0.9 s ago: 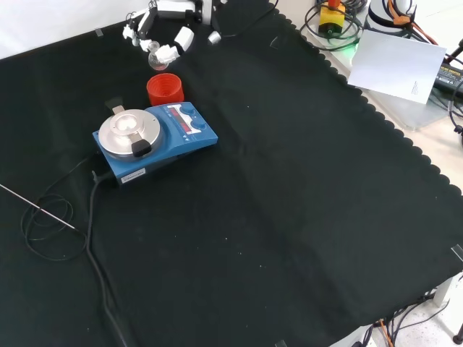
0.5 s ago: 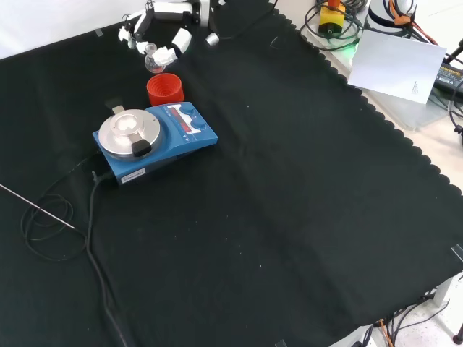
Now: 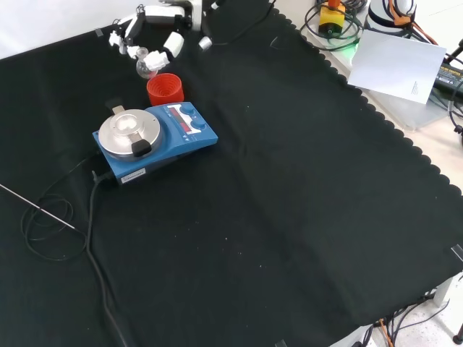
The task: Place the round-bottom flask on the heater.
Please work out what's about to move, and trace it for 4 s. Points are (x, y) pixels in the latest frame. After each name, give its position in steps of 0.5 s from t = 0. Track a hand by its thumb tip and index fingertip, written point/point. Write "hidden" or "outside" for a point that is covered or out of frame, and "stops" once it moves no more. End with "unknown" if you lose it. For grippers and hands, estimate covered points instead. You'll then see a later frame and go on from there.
glass round-bottom flask: (146, 65) (131, 80) (122, 92) (123, 102) (123, 111) (124, 117) stops
white robot hand: (145, 62)/(138, 54) (130, 76)/(122, 68) (121, 87)/(113, 80) (120, 96)/(112, 89) (120, 104)/(112, 98) (120, 109)/(112, 104) (121, 109)/(114, 105) (124, 113)/(115, 106) (124, 106)/(111, 99)

